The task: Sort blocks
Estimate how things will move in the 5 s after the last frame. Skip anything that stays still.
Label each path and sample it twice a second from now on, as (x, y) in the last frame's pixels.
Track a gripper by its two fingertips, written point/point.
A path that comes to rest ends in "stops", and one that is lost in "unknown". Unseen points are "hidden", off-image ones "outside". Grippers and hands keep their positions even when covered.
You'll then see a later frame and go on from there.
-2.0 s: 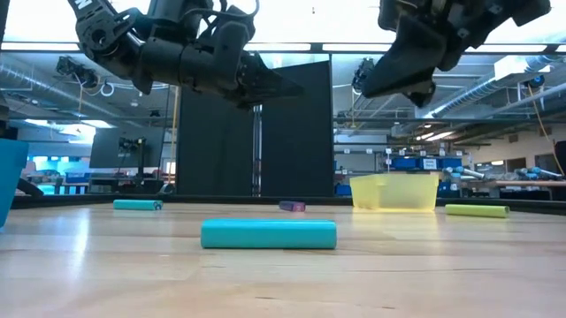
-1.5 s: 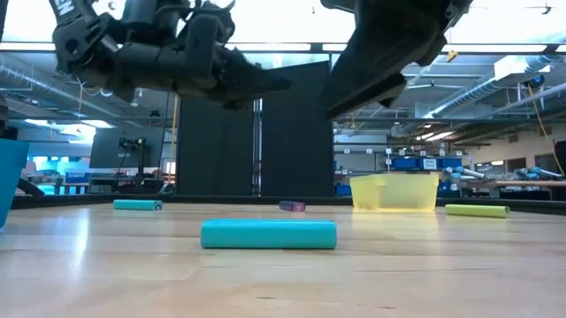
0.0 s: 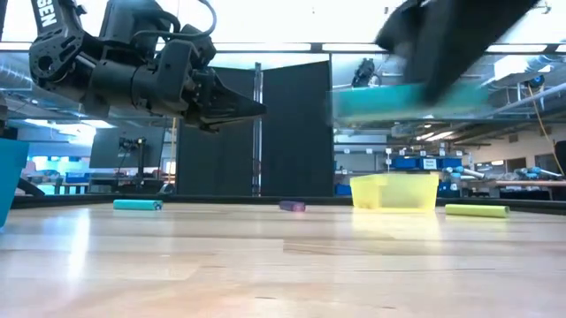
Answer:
yellow-green cylinder block: (477, 210) (477, 210) (477, 210) (477, 210) (477, 210) (477, 210) (477, 210) (455, 200) (372, 137) (313, 59) (306, 36)
robot's left gripper: (267, 112)/(267, 112) (266, 116)/(266, 116) (266, 115)/(266, 115) (266, 113)/(266, 113) (266, 114)/(266, 114) (266, 115)/(266, 114) (266, 115)/(266, 114) (266, 114)/(266, 114) (268, 111)/(268, 111) (282, 85)/(280, 73) (305, 52)/(302, 28)
robot's right gripper: (416, 110)/(398, 121) outside outside outside outside (467, 179)/(476, 177) (456, 208)/(464, 203) (458, 217)/(461, 215) (348, 126)/(350, 132) (299, 36)/(300, 46) (298, 10)/(297, 22)

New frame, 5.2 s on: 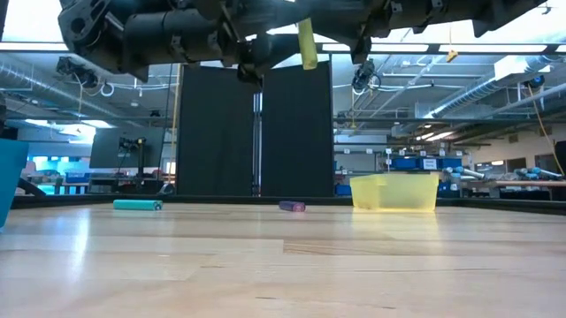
yellow-green cylinder block: (306, 34) (307, 35) (232, 42) (139, 51) hidden hidden hidden hidden hidden hidden hidden
robot's left gripper: (312, 39)/(309, 13) (322, 44)/(323, 26) (313, 63)/(312, 53) (164, 78)/(148, 67) outside outside outside (114, 51)/(113, 50) (214, 35)/(214, 35) (223, 50)/(222, 49) (223, 48)/(223, 48)
robot's right gripper: (298, 11)/(297, 23) (297, 14)/(298, 25) (300, 10)/(302, 31) (322, 17)/(325, 30) (321, 37)/(323, 42) (321, 47)/(323, 51) (324, 63)/(326, 68) (301, 118)/(309, 123) (277, 137)/(293, 142) (282, 194)/(300, 194) (288, 209)/(301, 209)

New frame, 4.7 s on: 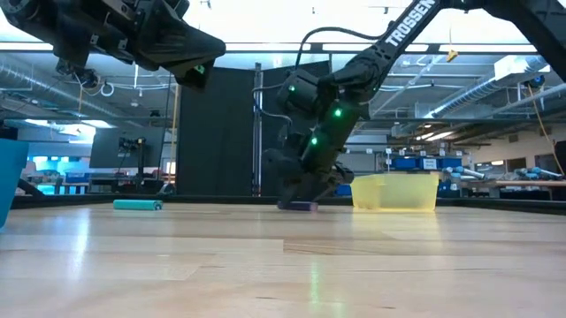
purple block: (298, 206) (296, 206) (340, 194) (385, 183) (398, 193) (401, 199) stops
robot's left gripper: (223, 48)/(223, 48) (223, 48)/(223, 48) (222, 50)/(222, 49) (221, 49)/(221, 48) (220, 48)/(219, 48) (218, 53)/(218, 53) (212, 91)/(211, 91) (166, 153)/(166, 152) (146, 175)/(143, 175) (142, 202)/(131, 207) (136, 212)/(127, 214)
robot's right gripper: (284, 206)/(303, 206) (288, 210)/(295, 210) (348, 137)/(349, 136) (388, 165)/(387, 163) (393, 195)/(393, 193) (387, 185)/(388, 182) (358, 127)/(358, 128) (326, 108)/(326, 108) (327, 103)/(327, 103) stops

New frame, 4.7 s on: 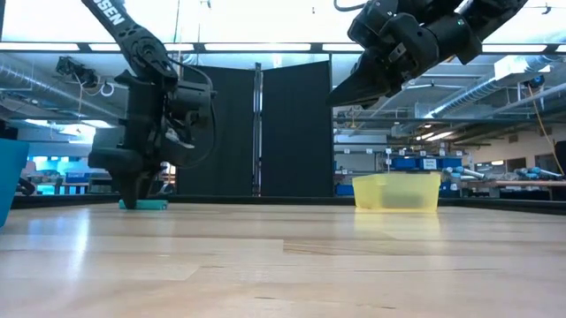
teal cylinder block: (143, 205) (144, 205) (193, 180) (277, 116) (307, 48) (323, 35) (330, 36) (339, 27) (400, 33) hidden hidden
robot's left gripper: (139, 207)/(128, 212) (134, 214)/(127, 214) (177, 201)/(172, 200) (293, 107)/(293, 102) (314, 53)/(314, 40) (334, 54)/(334, 41) (336, 49)/(336, 35) (338, 45)/(338, 27) (337, 55)/(335, 35) (336, 62)/(335, 46) (333, 67)/(334, 52)
robot's right gripper: (326, 102)/(326, 102) (335, 104)/(334, 105) (347, 111)/(347, 112) (338, 95)/(339, 97) (320, 17)/(321, 40) (316, 10)/(319, 35) (316, 15)/(317, 30) (321, 10)/(321, 25) (358, 3)/(357, 16) (556, 40)/(536, 59) outside

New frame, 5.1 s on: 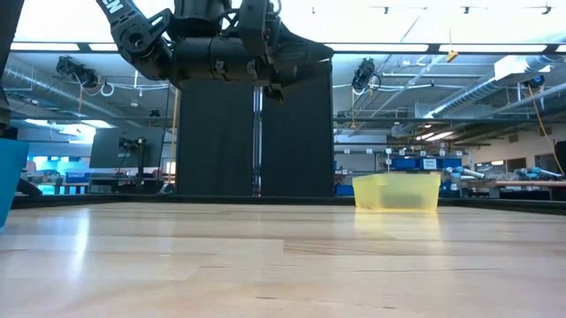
robot's left gripper: (332, 68)/(333, 53) (331, 70)/(332, 55) (331, 70)/(332, 56) (331, 69)/(332, 57) (329, 69)/(329, 62) (325, 66)/(325, 64) (297, 94)/(297, 94) (276, 123)/(276, 123) (261, 134)/(261, 134) (215, 138)/(215, 138) (205, 133)/(205, 133)
robot's right gripper: outside outside outside outside (440, 109)/(440, 109) (349, 89)/(349, 89) (358, 91)/(358, 91) (377, 96)/(377, 96) (396, 102)/(396, 102) (410, 102)/(410, 102) (414, 106)/(414, 106)

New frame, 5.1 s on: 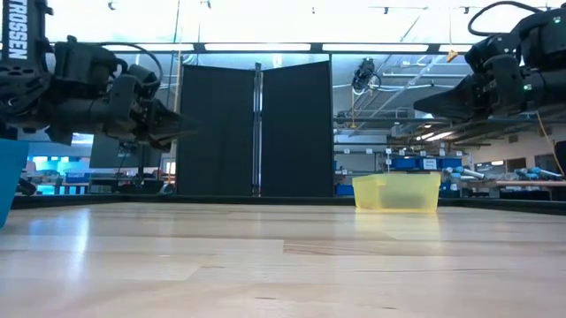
robot's left gripper: (205, 129)/(205, 128) (199, 119)/(199, 119) (188, 117)/(188, 117) (173, 101)/(173, 100) (159, 82)/(159, 82) (159, 103)/(159, 103) (159, 99)/(159, 99) stops
robot's right gripper: (414, 105)/(414, 105) (419, 99)/(418, 99) (421, 90)/(421, 90) (425, 96)/(425, 96) (428, 101)/(428, 102) (428, 113)/(428, 113) stops

